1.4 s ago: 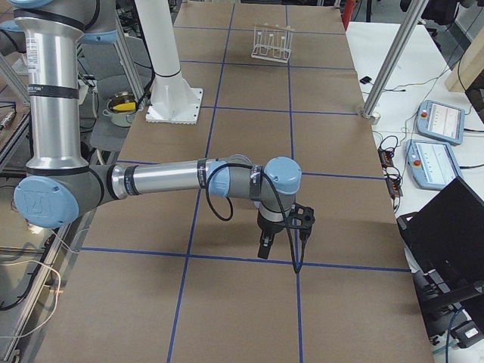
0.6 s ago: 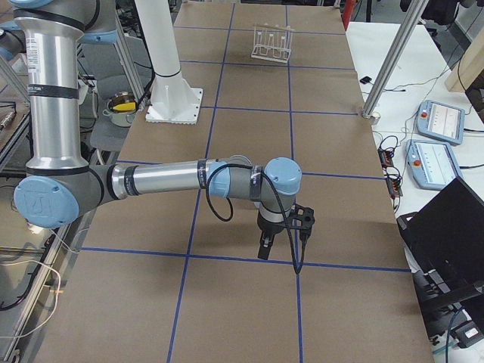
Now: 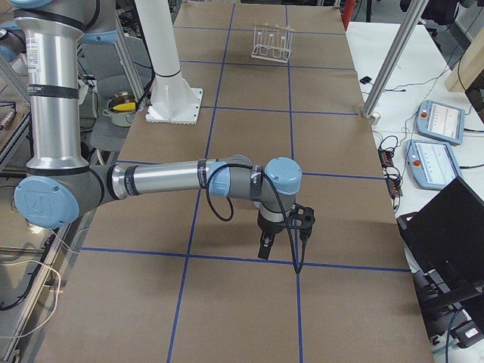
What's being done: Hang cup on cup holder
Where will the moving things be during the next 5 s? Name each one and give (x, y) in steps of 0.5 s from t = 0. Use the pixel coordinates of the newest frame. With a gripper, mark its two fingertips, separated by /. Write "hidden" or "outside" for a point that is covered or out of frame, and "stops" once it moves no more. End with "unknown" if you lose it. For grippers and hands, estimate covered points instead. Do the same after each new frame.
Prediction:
light blue cup: (262, 195) (262, 195) (262, 195) (262, 195) (262, 195) (262, 195) (262, 195) (261, 196) (262, 190) (265, 166) hidden
robot's left gripper: outside outside outside outside outside outside outside outside outside outside (291, 1)/(288, 5)
robot's right gripper: (269, 229)/(263, 255) (271, 227)/(266, 253) (279, 216)/(277, 241) (283, 194)/(285, 218) (274, 184)/(279, 207) (267, 183)/(273, 204) (264, 189)/(269, 209) (261, 189)/(267, 209) (264, 199)/(267, 205) (271, 169)/(272, 170) (280, 124)/(280, 125)

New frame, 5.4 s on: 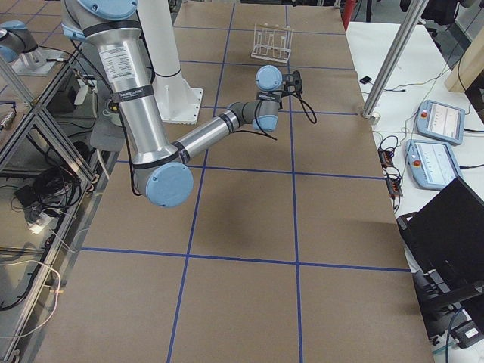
light blue cup: hidden (266, 65) (262, 53) (257, 42) (253, 32) (251, 30) (248, 28) (247, 25) (258, 23) (269, 20) (279, 19)
robot's left gripper: (296, 6)/(295, 8) (294, 16)/(295, 10) (283, 21)/(287, 8) (267, 29)/(273, 11) (258, 35)/(264, 16) (257, 35)/(264, 16) (255, 35)/(262, 17) (251, 30)/(255, 15) (256, 28)/(260, 14) (280, 23)/(283, 11) (294, 20)/(296, 15)
robot's right gripper: (279, 97)/(279, 98) (268, 73)/(268, 74) (258, 59)/(258, 60) (256, 49)/(256, 50) (254, 42)/(254, 43) (252, 40)/(252, 41) (251, 40)/(251, 41) (250, 33)/(251, 48) (261, 44)/(262, 66) (290, 71)/(291, 95) (303, 104)/(304, 127)

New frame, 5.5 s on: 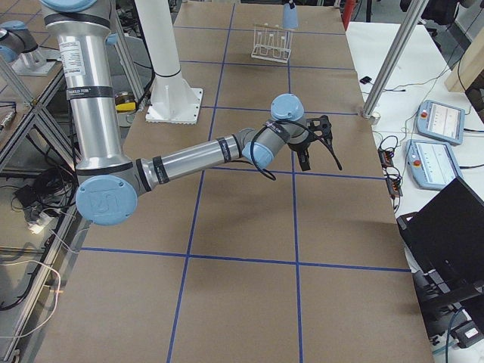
light blue cup: (290, 17) (289, 21) (289, 25) (288, 29) (287, 32) (285, 35) (283, 44) (282, 48) stops
robot's left gripper: (293, 9)/(294, 10) (292, 10)/(291, 13) (292, 16)/(292, 20) (292, 20)/(292, 24) (291, 22)/(292, 27) (290, 26)/(290, 31) (289, 25)/(289, 32) (289, 18)/(289, 25) outside/(291, 6) outside outside
robot's right gripper: (303, 144)/(307, 166) (292, 170)/(296, 191) (285, 170)/(287, 192) (284, 171)/(287, 192) (284, 171)/(287, 192) (285, 172)/(287, 193) (284, 171)/(286, 192) (287, 172)/(288, 193) (286, 179)/(286, 200) (276, 198)/(275, 222) (264, 230)/(264, 257)

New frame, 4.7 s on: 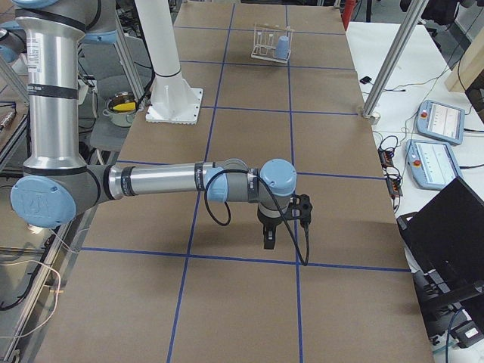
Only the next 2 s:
robot's right gripper: (268, 216)/(268, 242) (265, 233)/(265, 260) (268, 232)/(266, 260) (270, 228)/(268, 256) (270, 227)/(268, 255)

